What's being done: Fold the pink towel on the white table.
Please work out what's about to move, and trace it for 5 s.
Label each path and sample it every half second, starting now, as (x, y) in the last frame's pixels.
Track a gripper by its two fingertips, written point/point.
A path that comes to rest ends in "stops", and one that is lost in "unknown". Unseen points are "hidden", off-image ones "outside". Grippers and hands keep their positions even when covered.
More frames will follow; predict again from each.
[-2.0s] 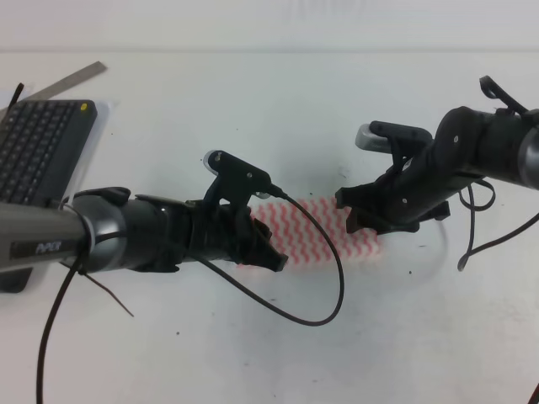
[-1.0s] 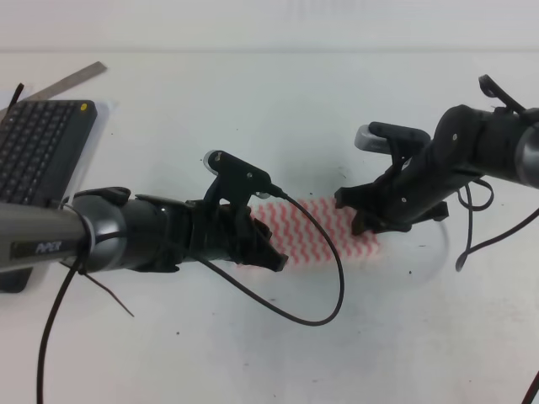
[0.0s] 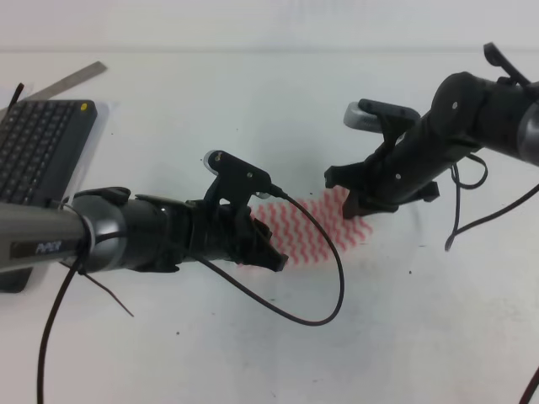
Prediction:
pink zigzag towel: (302, 231) (301, 227) (292, 230) (291, 230) (291, 230) (291, 230) (291, 230) (291, 230) (284, 231) stops
robot's left gripper: (254, 231)/(269, 239) (254, 231)/(269, 239) (254, 230)/(269, 239) (252, 215)/(267, 224) (243, 229)/(258, 238) (241, 237)/(255, 246) (226, 224)/(242, 233) (232, 239)/(247, 248) (242, 245)/(256, 254) (249, 247)/(263, 255) (250, 248)/(264, 256)
robot's right gripper: (348, 217)/(349, 217) (343, 204)/(344, 204) (323, 204)/(324, 204) (321, 202)/(323, 202) (321, 201)/(322, 202) (321, 202)/(322, 202) (322, 202)/(323, 202) (319, 204)/(320, 204) (305, 207)/(306, 207) (296, 208)/(297, 208) (287, 218)/(288, 218)

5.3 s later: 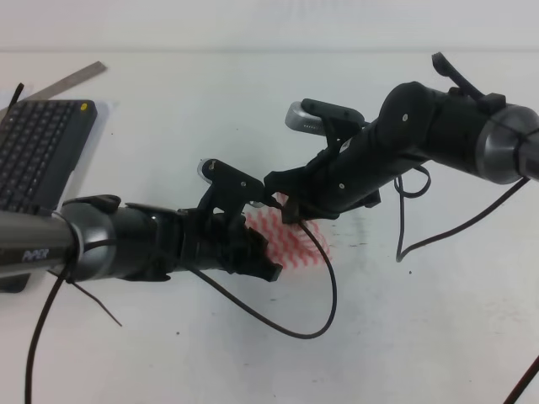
robot's left gripper: (249, 244)/(264, 253) (243, 225)/(258, 234) (218, 218)/(233, 227) (189, 209)/(206, 217) (157, 188)/(176, 194) (159, 183)/(178, 189) (161, 183)/(179, 189) (177, 186)/(195, 192) (217, 192)/(234, 197) (262, 210)/(278, 213) (278, 229)/(293, 232)
robot's right gripper: (286, 218)/(287, 218) (284, 216)/(285, 216) (284, 216)/(285, 216) (284, 215)/(285, 215) (283, 215)/(284, 215) (283, 216)/(284, 216) (275, 216)/(288, 218) (269, 219)/(293, 223) (295, 226)/(302, 227) (332, 207)/(333, 207) (334, 205)/(335, 205)

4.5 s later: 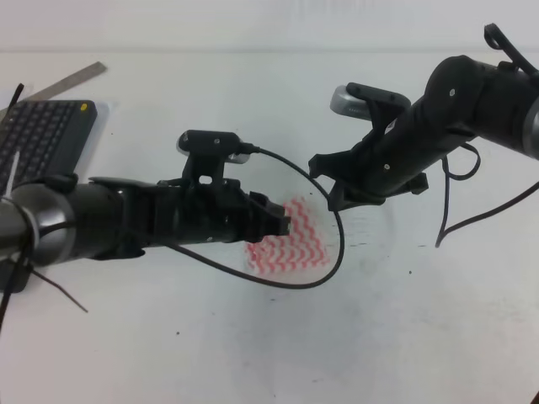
robot's left gripper: (262, 210)/(278, 213) (278, 229)/(293, 232) (275, 250)/(290, 253) (274, 249)/(287, 252) (275, 234)/(289, 240) (250, 236)/(288, 273) (241, 237)/(278, 273) (241, 234)/(272, 266) (248, 241)/(267, 261) (257, 249)/(259, 252) (253, 231)/(276, 266)

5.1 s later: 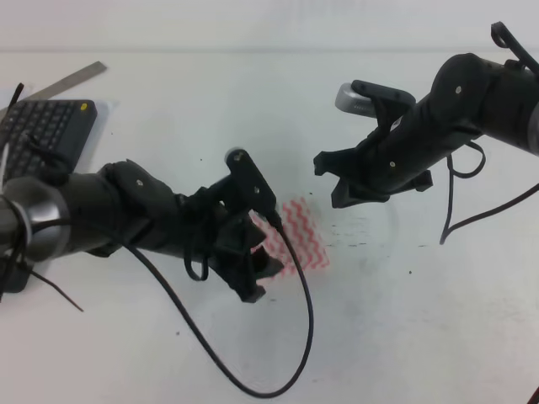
robot's left gripper: (253, 228)/(279, 269) (256, 231)/(281, 274) (258, 238)/(276, 267) (264, 250)/(270, 259) (267, 244)/(267, 245) (263, 244)/(264, 246) (260, 252)/(261, 253) (255, 249)/(264, 267) (245, 216)/(274, 260) (268, 200)/(298, 220) (295, 226)/(308, 233)
robot's right gripper: (337, 203)/(337, 203) (336, 202)/(337, 202) (336, 201)/(336, 201) (336, 201)/(336, 201) (336, 200)/(336, 200) (336, 200)/(336, 200) (336, 201)/(336, 201) (336, 202)/(336, 202) (336, 204)/(336, 204) (350, 194)/(350, 194) (360, 188)/(360, 188)

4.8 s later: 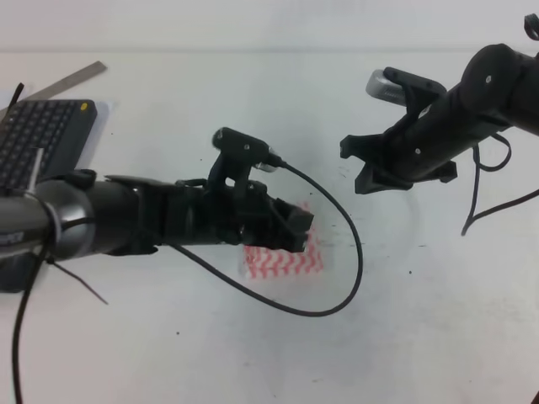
robot's left gripper: (293, 217)/(309, 226) (287, 236)/(301, 242) (277, 253)/(291, 260) (287, 232)/(301, 239) (296, 246)/(309, 252) (292, 253)/(305, 259) (280, 246)/(294, 253) (265, 261)/(280, 267) (249, 223)/(264, 229) (237, 215)/(252, 221) (240, 216)/(255, 222)
robot's right gripper: (360, 189)/(360, 189) (360, 188)/(360, 188) (359, 189)/(360, 189) (359, 189)/(360, 189) (358, 188)/(359, 189) (357, 188)/(357, 188) (356, 188)/(357, 188) (356, 187)/(357, 187) (356, 187)/(356, 188) (339, 186)/(339, 186) (310, 195)/(310, 195)

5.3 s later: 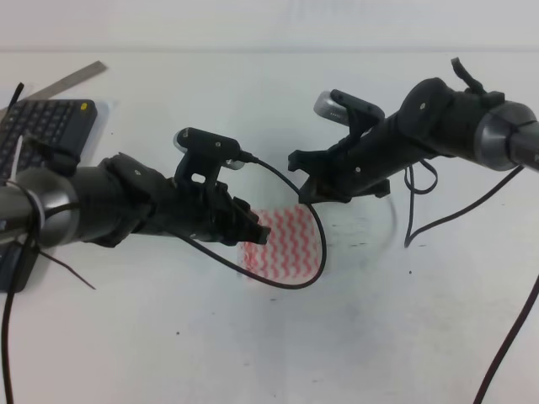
robot's left gripper: (239, 216)/(255, 221) (235, 201)/(250, 207) (203, 141)/(216, 146) (84, 124)/(88, 124) outside outside outside stops
robot's right gripper: (304, 204)/(305, 204) (299, 209)/(299, 209) (313, 148)/(313, 148) (376, 91)/(376, 91) (500, 182)/(500, 182) outside outside outside outside outside outside

